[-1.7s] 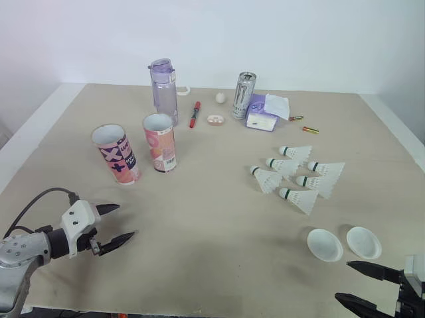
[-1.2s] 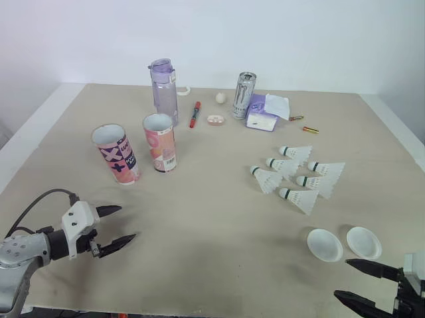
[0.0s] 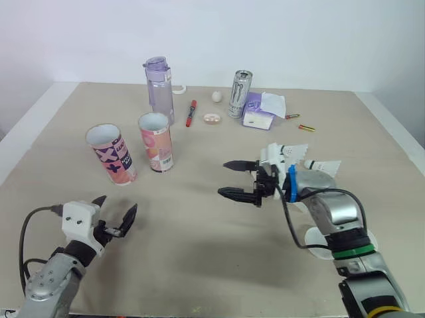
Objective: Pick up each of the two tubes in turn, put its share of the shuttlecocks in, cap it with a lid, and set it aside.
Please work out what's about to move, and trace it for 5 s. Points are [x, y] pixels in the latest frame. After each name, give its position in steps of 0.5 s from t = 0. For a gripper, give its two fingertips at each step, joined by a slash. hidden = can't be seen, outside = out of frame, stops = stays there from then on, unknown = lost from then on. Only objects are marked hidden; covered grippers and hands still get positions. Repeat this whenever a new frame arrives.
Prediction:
pink tube with purple X pattern: [112, 156] [111, 155] [109, 153] [107, 152] [107, 151] [106, 150] [111, 154] [126, 165] [161, 179] [203, 188] [222, 189]
left gripper: [106, 195]/[137, 203] [104, 186]/[134, 193] [101, 177]/[131, 182] [100, 168]/[129, 172] [103, 162]/[133, 167] [105, 160]/[135, 164] [109, 163]/[135, 168] [121, 173]/[143, 184] [152, 185]/[164, 201] [187, 193]/[192, 212] [204, 196]/[208, 215]
right gripper: [222, 165]/[218, 191] [222, 164]/[216, 189] [221, 163]/[215, 188] [221, 162]/[214, 186] [222, 160]/[214, 185] [224, 160]/[216, 185] [227, 161]/[219, 186] [232, 163]/[224, 190] [246, 176]/[235, 203] [266, 189]/[251, 216] [289, 192]/[270, 214]

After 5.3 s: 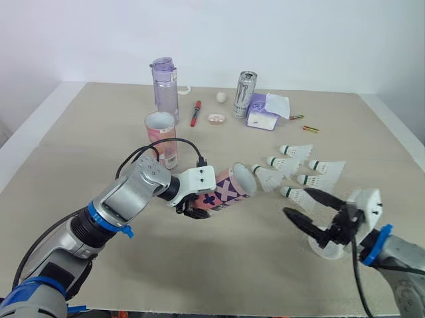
white shuttlecock with green band: [301, 197] [301, 197] [301, 197] [284, 186] [268, 175] [258, 168] hidden hidden hidden hidden hidden
white shuttlecock with green band: [267, 177] [267, 177] [267, 177] [266, 176] [265, 176] [264, 176] [264, 176] [260, 174] [260, 174] [266, 166] [271, 157]
white shuttlecock with green band: [317, 183] [317, 183] [317, 183] [316, 182] [315, 181] [315, 180] hidden [309, 178] [309, 178] hidden hidden
round white plastic lid: [326, 243] [326, 242] [326, 242] [325, 241] [324, 239] [323, 238] [323, 238] [318, 235] stops
left gripper: [206, 197]/[211, 217] [206, 196]/[211, 215] [206, 196]/[211, 216] [205, 195]/[210, 214] [204, 193]/[208, 212] [203, 192]/[207, 211] stops
right gripper: [304, 189]/[283, 209] [321, 197]/[297, 209] [302, 195]/[284, 202] [286, 188]/[273, 194] [270, 181]/[262, 186] [257, 171]/[252, 186] [247, 157]/[242, 199] [270, 178]/[250, 193] [263, 177]/[244, 186] [265, 168]/[252, 175] [266, 160]/[259, 164]

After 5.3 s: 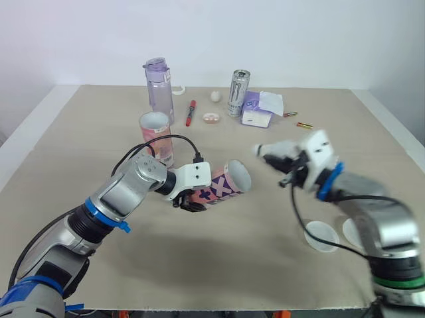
white shuttlecock with green band: [275, 152] [260, 161] [246, 171] [234, 179] [234, 179] [234, 179] [234, 179] [234, 179] hidden hidden hidden
white shuttlecock with green band: hidden hidden hidden [315, 180] [315, 180] [315, 180] [317, 161] [319, 143] [286, 158] [251, 174] [238, 177]
right gripper: [267, 155]/[263, 157] [284, 152]/[273, 159] [302, 148]/[283, 161] [328, 157]/[303, 169] [333, 183]/[308, 190] [317, 178]/[294, 186] [318, 165]/[304, 171] [319, 152]/[313, 155] [291, 166]/[284, 172] [265, 172]/[258, 194] [257, 154]/[254, 184]

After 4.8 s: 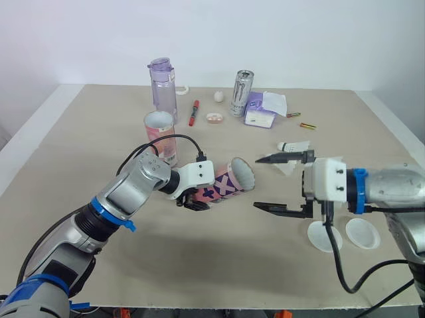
pink tube with purple X pattern: [223, 183] [224, 184] [224, 183] [221, 182] [217, 181] [218, 181] [224, 183] [228, 191] [232, 198] stops
white shuttlecock with green band: [237, 177] [238, 177] [238, 178] hidden hidden [228, 176] [228, 176] [230, 183] [234, 190] [237, 193] [237, 193]
round white plastic lid: [325, 237] [325, 237] [325, 236] [320, 233] [316, 230] [321, 233] [329, 238] stops
left gripper: [205, 189]/[210, 208] [207, 189]/[211, 208] [206, 188]/[211, 208] [203, 187]/[208, 206] [200, 186]/[205, 205] [201, 187]/[206, 206] [218, 189]/[227, 208] [228, 195]/[237, 217] [234, 203]/[242, 226] stops
right gripper: [255, 162]/[253, 204] [259, 142]/[256, 155] [231, 174]/[230, 177] [217, 178]/[217, 182] [226, 171]/[226, 174] [258, 154]/[258, 158] [278, 174]/[277, 178] [294, 192]/[294, 194] [308, 203]/[307, 206] [319, 204]/[317, 217] [329, 206]/[325, 234]

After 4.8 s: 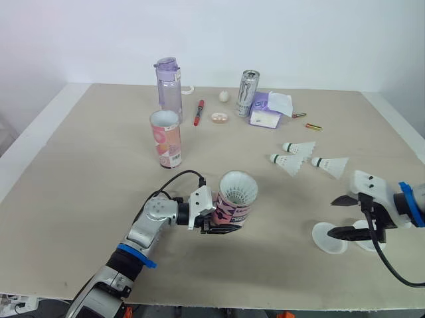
round white plastic lid: [330, 238] [330, 238] [329, 238] [322, 231] [278, 185] [256, 178] [241, 184] stops
right gripper: [331, 204]/[327, 233] [326, 209]/[322, 235] [324, 219]/[322, 229] [318, 215]/[316, 218] [269, 165]/[270, 170] [246, 158]/[247, 163] [230, 165]/[232, 170] [229, 166]/[231, 171] [229, 165]/[232, 172] [229, 169]/[232, 175] [230, 173]/[231, 178]

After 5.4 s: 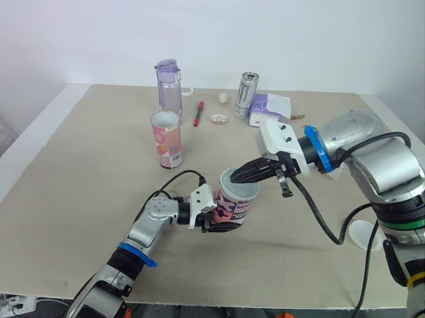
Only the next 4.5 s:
pink tube with purple X pattern: [236, 198] [236, 199] [236, 200] [235, 199] [236, 198] [233, 197] [228, 197] [225, 200] stops
round white plastic lid: [240, 184] [241, 186] [242, 189] [239, 187] [240, 185] [238, 183] [231, 182] [228, 185] stops
left gripper: [234, 201]/[241, 225] [235, 202]/[242, 226] [235, 202]/[242, 227] [234, 201]/[241, 225] [235, 201]/[242, 225] [231, 201]/[238, 226] [222, 197]/[226, 227] [205, 195]/[211, 227] [199, 202]/[204, 235] [197, 202]/[203, 235]
right gripper: [230, 177]/[231, 181] [234, 182]/[235, 186] [237, 195]/[239, 199] [233, 191]/[234, 195] [271, 154]/[272, 157] [268, 197]/[266, 208] [253, 201]/[252, 233] [232, 202]/[230, 234] [223, 199]/[218, 231] [212, 199]/[206, 229]

